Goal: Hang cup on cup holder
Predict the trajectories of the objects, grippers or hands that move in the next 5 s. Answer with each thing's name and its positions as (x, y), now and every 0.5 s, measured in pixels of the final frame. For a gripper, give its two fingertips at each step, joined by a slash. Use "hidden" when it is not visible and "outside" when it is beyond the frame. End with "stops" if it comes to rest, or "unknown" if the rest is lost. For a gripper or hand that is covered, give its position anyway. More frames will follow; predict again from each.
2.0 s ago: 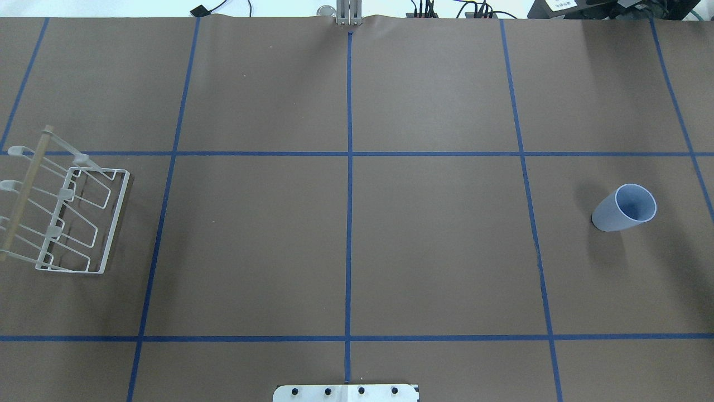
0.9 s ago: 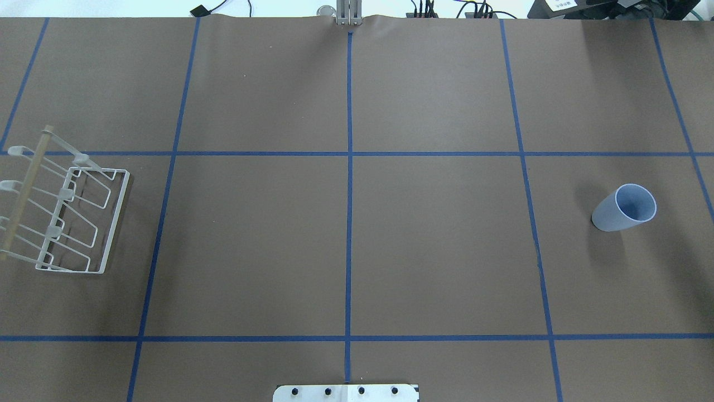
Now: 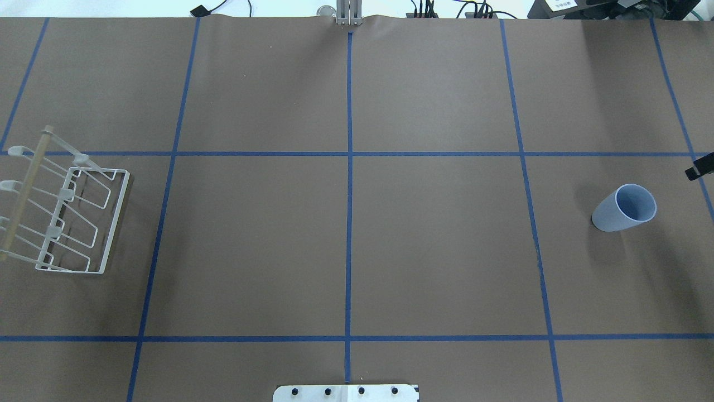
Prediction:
light blue cup: (624, 208) (624, 208) (624, 208) (624, 208) (623, 208) (612, 192) (580, 168) (494, 135) (446, 144) (421, 137) (401, 126)
robot's left gripper: outside outside outside outside outside outside outside outside outside/(14, 99) (27, 80)/(51, 72) (83, 89)/(103, 71)
robot's right gripper: (690, 176)/outside (644, 192)/(682, 186) (633, 203)/(670, 196) (632, 208)/(666, 202) (642, 207)/(646, 206) (638, 195)/(640, 195) (596, 168)/(597, 168) (512, 144)/(514, 145) (463, 159)/(465, 160) (446, 152)/(448, 154) (427, 146)/(428, 148)

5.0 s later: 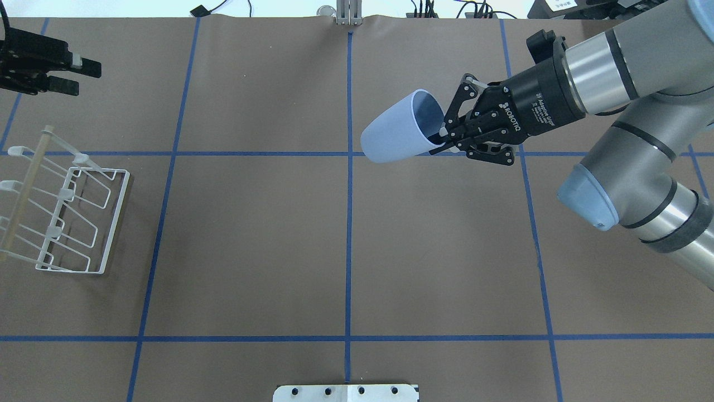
light blue cup: (403, 127) (378, 103) (340, 98) (305, 94) (295, 78) (292, 77) (291, 79) (289, 81) (289, 84) (286, 84) (254, 57)
robot's left gripper: (81, 88)/(101, 72) (118, 94)/(134, 63) (171, 115)/(180, 67) (216, 110)/(205, 41) (229, 104)/(214, 27) (238, 108)/(224, 27) (254, 125)/(243, 45) (259, 126)/(248, 45) (266, 117)/(256, 50) (265, 115)/(256, 54) (247, 96)/(235, 33)
robot's right gripper: (428, 146)/(429, 149) (403, 131)/(404, 133) (350, 123)/(351, 126) (330, 127)/(330, 130) (319, 111)/(319, 115) (317, 113)/(318, 116) (317, 114)/(317, 118) (316, 116)/(316, 120) (315, 119)/(315, 123) (315, 105)/(318, 141) (350, 67)/(354, 138)

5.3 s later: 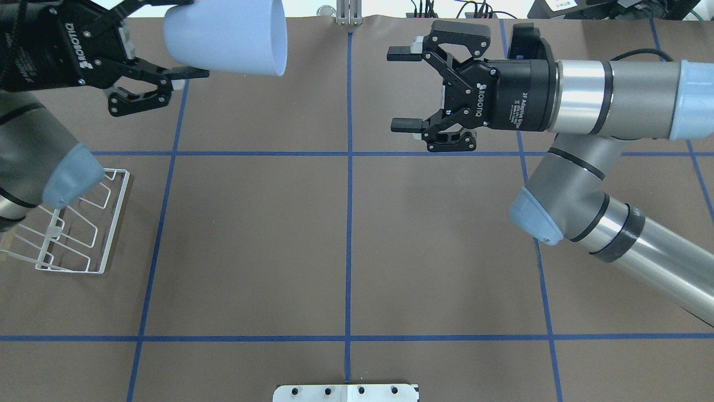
light blue cup: (228, 35) (142, 29) (77, 46) (32, 63) (15, 74) (33, 116) (50, 129) (63, 141) (69, 146) (75, 152) (81, 159)
robot's left gripper: (209, 68)/(194, 5) (110, 48)/outside (15, 66)/(23, 41) outside outside outside/(30, 100) (15, 112)/(54, 114) (30, 125)/(68, 129) (37, 133)/(74, 137) (45, 136)/(81, 140) (49, 143)/(84, 147)
robot's right gripper: (388, 60)/(391, 124) (469, 70)/(479, 112) (553, 55)/(568, 85) (603, 68)/(624, 89) (646, 75)/(678, 80) (661, 83)/(697, 84) (666, 92)/(702, 93) (669, 100)/(705, 101) (669, 106)/(705, 109) (670, 114)/(705, 116) (684, 129)/outside

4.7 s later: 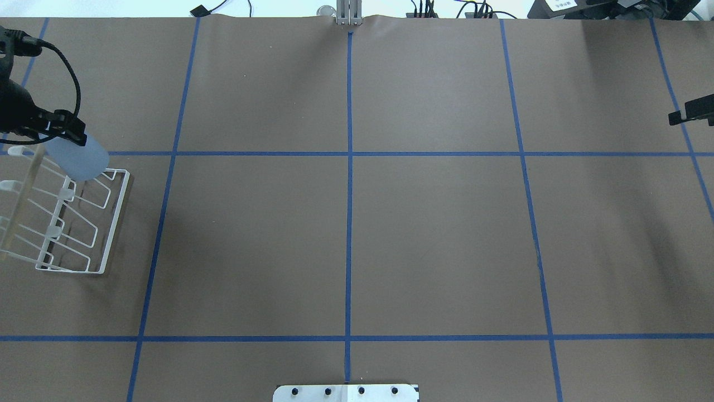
light blue cup: (77, 154) (83, 162) (89, 165) (95, 167) (101, 169) stops
robot's left gripper: (47, 138)/(82, 142) (53, 147)/(87, 150) (61, 155)/(94, 157) (64, 155)/(97, 157) (55, 147)/(101, 151) (2, 122)/(53, 132) outside outside outside outside outside
robot's right gripper: (671, 121)/(707, 121) (697, 130)/outside outside outside outside outside outside outside outside stops

